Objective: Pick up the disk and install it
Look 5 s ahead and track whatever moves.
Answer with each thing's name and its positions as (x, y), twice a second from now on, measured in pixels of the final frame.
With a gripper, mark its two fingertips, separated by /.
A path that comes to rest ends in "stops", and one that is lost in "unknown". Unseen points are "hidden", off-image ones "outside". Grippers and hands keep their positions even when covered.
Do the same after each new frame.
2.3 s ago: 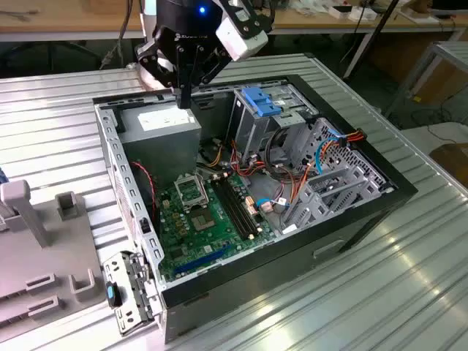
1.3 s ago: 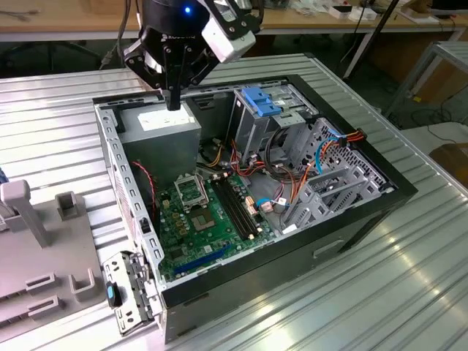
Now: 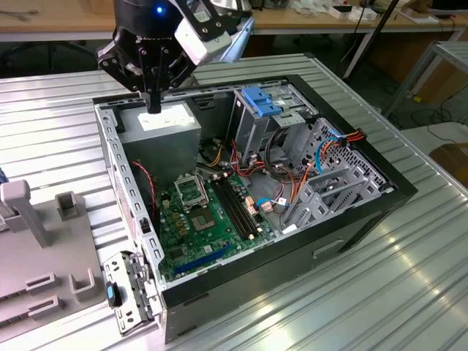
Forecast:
gripper: (157, 110)/(157, 110) (153, 111)/(152, 111) (145, 112)/(145, 112) (140, 113)/(139, 113) (136, 113)/(135, 114) (131, 114)/(131, 114) (126, 115)/(125, 115) (119, 116)/(119, 116) (113, 117)/(113, 117) (106, 118)/(106, 118) (101, 119)/(101, 119)

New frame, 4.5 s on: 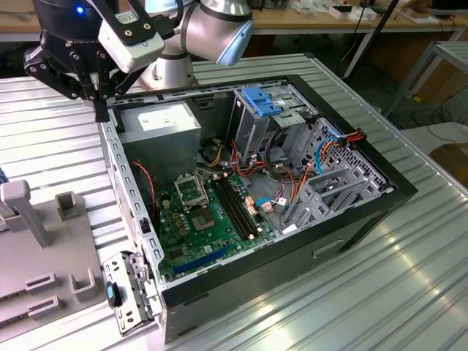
gripper: (106, 118)/(106, 118) (101, 119)/(101, 119) (96, 120)/(95, 120) (90, 121)/(90, 121) (84, 122)/(83, 122) (78, 123)/(78, 123) (71, 124)/(70, 124) (65, 125)/(64, 125) (59, 126)/(58, 126) (53, 127)/(53, 127) (48, 128)/(48, 128)

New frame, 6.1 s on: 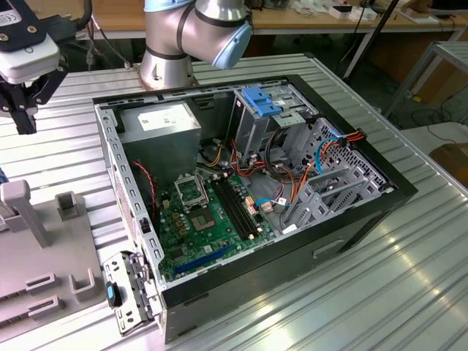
gripper: (33, 131)/(32, 131) (21, 132)/(21, 133) (13, 134)/(13, 134) (5, 135)/(4, 135) outside outside outside outside outside outside outside

